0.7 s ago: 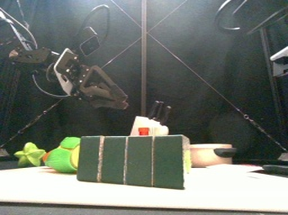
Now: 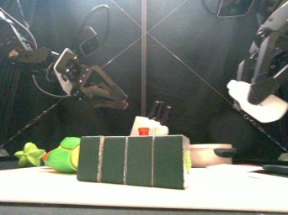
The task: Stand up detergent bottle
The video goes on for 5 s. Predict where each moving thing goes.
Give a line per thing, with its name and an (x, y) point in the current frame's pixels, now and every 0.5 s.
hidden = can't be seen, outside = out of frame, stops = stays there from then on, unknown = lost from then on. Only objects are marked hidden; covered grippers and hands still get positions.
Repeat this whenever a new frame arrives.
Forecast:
white detergent bottle: (260, 103) (230, 105) (201, 106) (184, 122) (175, 136) hidden hidden hidden hidden hidden hidden
robot's left gripper: (119, 96) (118, 97) (117, 98) (116, 99) stops
robot's right gripper: (251, 87) (216, 84) (201, 95) (191, 115) (178, 130) (181, 136) (178, 137) (177, 142) (176, 146) (176, 148) (179, 141)

